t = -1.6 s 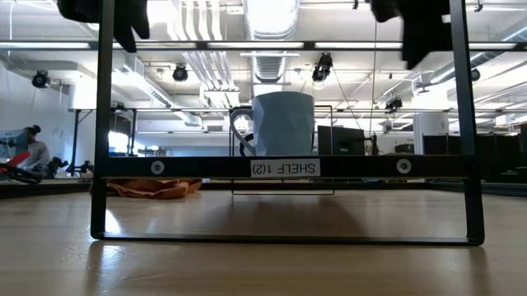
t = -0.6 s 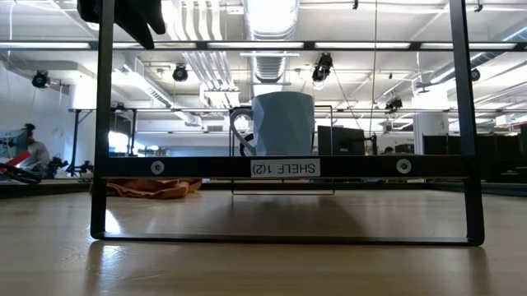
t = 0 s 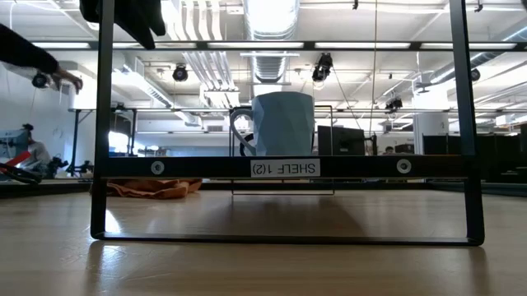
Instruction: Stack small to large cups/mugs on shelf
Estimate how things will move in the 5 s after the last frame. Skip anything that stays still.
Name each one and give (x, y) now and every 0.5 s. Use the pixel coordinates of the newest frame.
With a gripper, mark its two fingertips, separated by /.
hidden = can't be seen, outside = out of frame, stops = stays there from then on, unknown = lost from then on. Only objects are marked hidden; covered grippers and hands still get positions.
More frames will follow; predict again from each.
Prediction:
tall teal cup: hidden hidden (402, 36) (298, 37) (281, 68) (283, 84) (286, 99) stops
robot's left gripper: (157, 45)/(166, 31) (151, 51)/(157, 43) (142, 60)/(146, 57) (132, 61)/(135, 58) (118, 67)/(120, 64) (114, 55)/(114, 51) (106, 66)/(106, 64) (96, 53)/(96, 48) outside outside outside
robot's right gripper: outside outside (399, 29)/(399, 29) (306, 29)/(306, 29) (290, 54)/(292, 55) (294, 65)/(302, 69) (310, 55)/(318, 59) (290, 6)/(304, 19) outside/(313, 0) outside outside/(310, 10)

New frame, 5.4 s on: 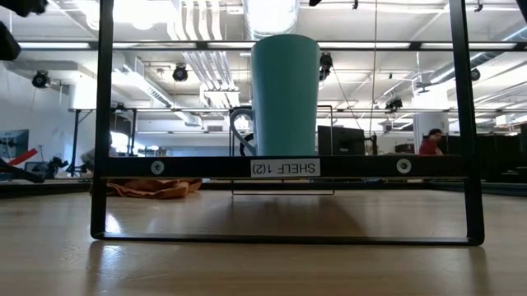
purple faceted tumbler: hidden hidden hidden (249, 10) (270, 27) (269, 49) (268, 55) (255, 67) (265, 67) (274, 67) (284, 67)
robot's left gripper: outside (86, 12)/(86, 12) outside outside outside (232, 10)/(232, 10) (240, 13)/(240, 12) (236, 22)/(245, 7) (243, 22)/(251, 7) (265, 15)/(270, 6) (260, 17)/(265, 8)
robot's right gripper: outside/(313, 6) (350, 8)/(359, 19) (417, 34)/(427, 42) (429, 30)/(435, 42) outside/(412, 11) outside outside outside outside outside outside

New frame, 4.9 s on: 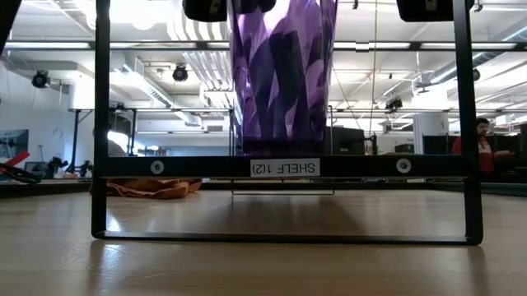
robot's left gripper: (266, 13)/(271, 4) (265, 20)/outside outside outside outside outside (159, 57)/(157, 39) (131, 83)/(128, 66) (105, 113)/(102, 97) (105, 116)/(102, 100) (106, 121)/(103, 105)
robot's right gripper: outside outside outside outside outside outside (403, 11)/(403, 11) (400, 48)/(400, 48) (406, 62)/(406, 62) (411, 84)/(411, 84) (410, 87)/(410, 87)

